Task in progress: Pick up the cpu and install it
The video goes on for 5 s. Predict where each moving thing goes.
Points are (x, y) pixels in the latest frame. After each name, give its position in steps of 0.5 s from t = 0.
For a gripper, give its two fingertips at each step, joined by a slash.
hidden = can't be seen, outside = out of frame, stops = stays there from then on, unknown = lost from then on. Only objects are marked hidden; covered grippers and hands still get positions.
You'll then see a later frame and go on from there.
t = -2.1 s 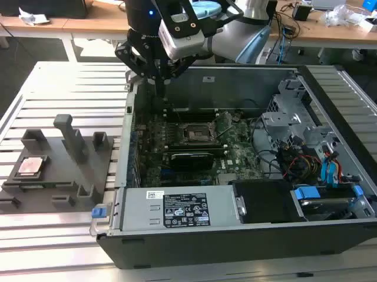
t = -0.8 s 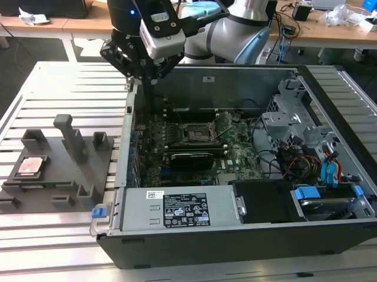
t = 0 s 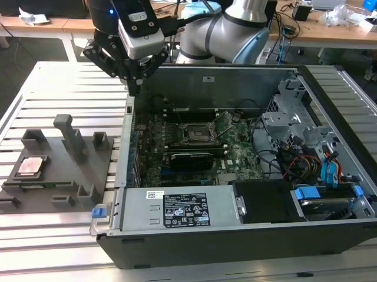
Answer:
gripper: (136, 94)/(136, 94) (129, 94)/(128, 94) (120, 94)/(120, 94) (113, 94)/(113, 94) (108, 94)/(108, 94) (104, 94)/(104, 94) (99, 94)/(99, 94) (93, 94)/(93, 94) (81, 94)/(81, 94) (75, 94)/(75, 94) (69, 94)/(69, 94)

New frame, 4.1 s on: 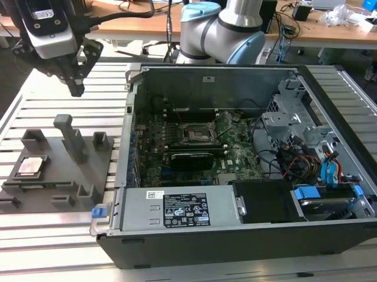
gripper: (80, 94)/(80, 94) (75, 94)/(74, 94) (68, 94)/(68, 94) (60, 94)/(60, 94) (55, 94)/(54, 94) (48, 94)/(48, 94) (43, 94)/(42, 94) (37, 94)/(37, 94) (32, 94)/(32, 94) (26, 94)/(26, 94) (22, 94)/(22, 94)

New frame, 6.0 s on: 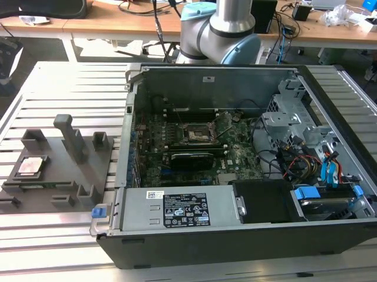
gripper: (12, 94)/(11, 94) (4, 94)/(4, 94) outside outside outside outside outside outside outside outside outside

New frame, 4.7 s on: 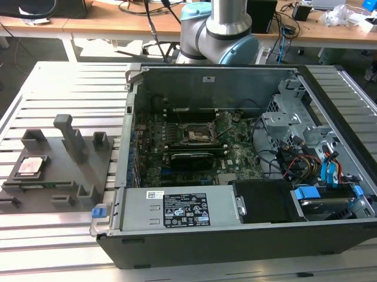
gripper: outside outside outside outside outside outside outside (1, 106)/outside (2, 108)/outside (3, 109)/outside (4, 111)/outside

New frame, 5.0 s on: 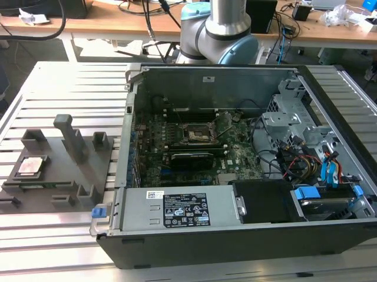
gripper: (4, 111)/outside (5, 113)/outside (7, 115)/outside (8, 117)/outside (10, 119)/outside (11, 121)/outside (12, 123)/outside (13, 124)/outside (14, 126)/outside (15, 127)/outside (17, 129)/outside

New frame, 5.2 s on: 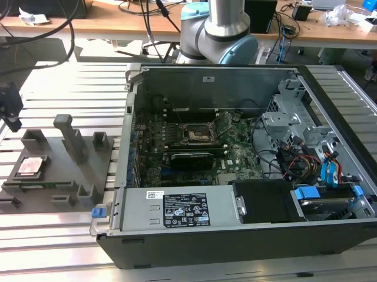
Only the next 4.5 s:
gripper: (17, 130)/outside (18, 131)/outside (19, 133)/outside (21, 135)/outside (22, 136)/outside (22, 137)/outside (23, 139)/outside (25, 140)/outside (26, 142)/outside (27, 143)/(0, 144)

